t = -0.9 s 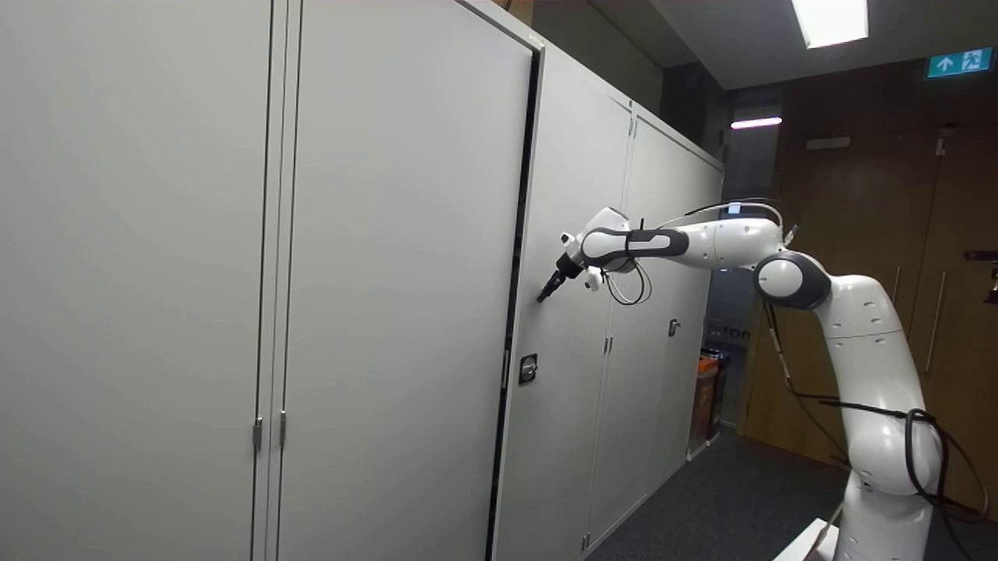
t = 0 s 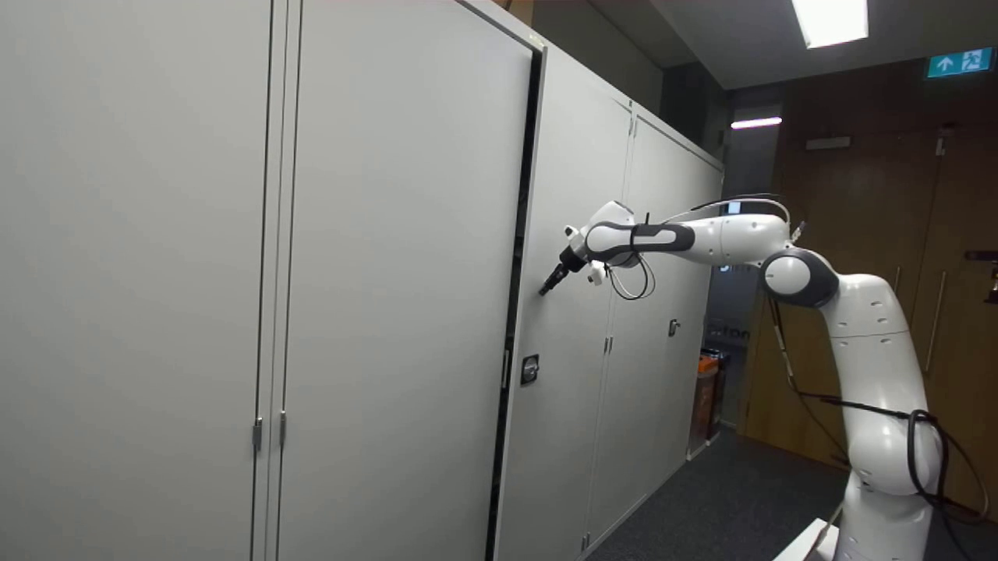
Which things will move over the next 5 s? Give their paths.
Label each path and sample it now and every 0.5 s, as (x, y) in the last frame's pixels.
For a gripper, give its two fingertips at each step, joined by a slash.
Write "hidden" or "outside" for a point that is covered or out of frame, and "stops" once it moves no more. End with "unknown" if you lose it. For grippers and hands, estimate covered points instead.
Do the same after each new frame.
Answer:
gripper: (547, 284)/(540, 294) (552, 292)/(546, 302) (563, 300)/(558, 311) (571, 317)/(567, 329) (569, 323)/(563, 334) (566, 325)/(556, 335) (563, 325)/(552, 333) (563, 324)/(552, 333) (563, 324)/(552, 333) (562, 327)/(550, 336) (556, 328)/(544, 335)

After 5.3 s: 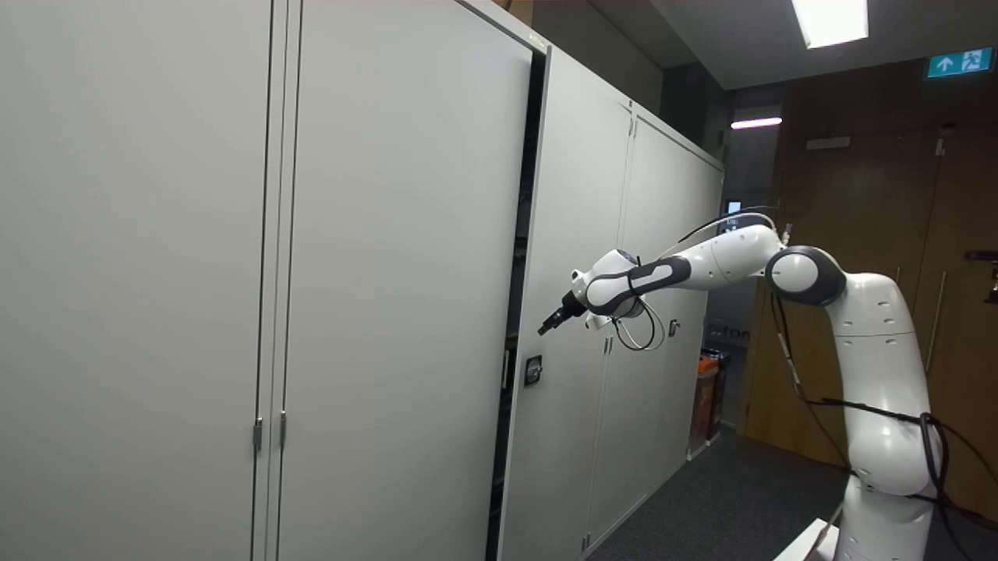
gripper: (552, 325)/(539, 333) (546, 321)/(533, 328) (541, 319)/(528, 326) (536, 319)/(523, 326) (533, 321)/(519, 328) (532, 320)/(519, 328) (534, 317)/(521, 324) (541, 315)/(528, 323) (553, 318)/(542, 327) (571, 325)/(561, 334) (597, 332)/(589, 340)

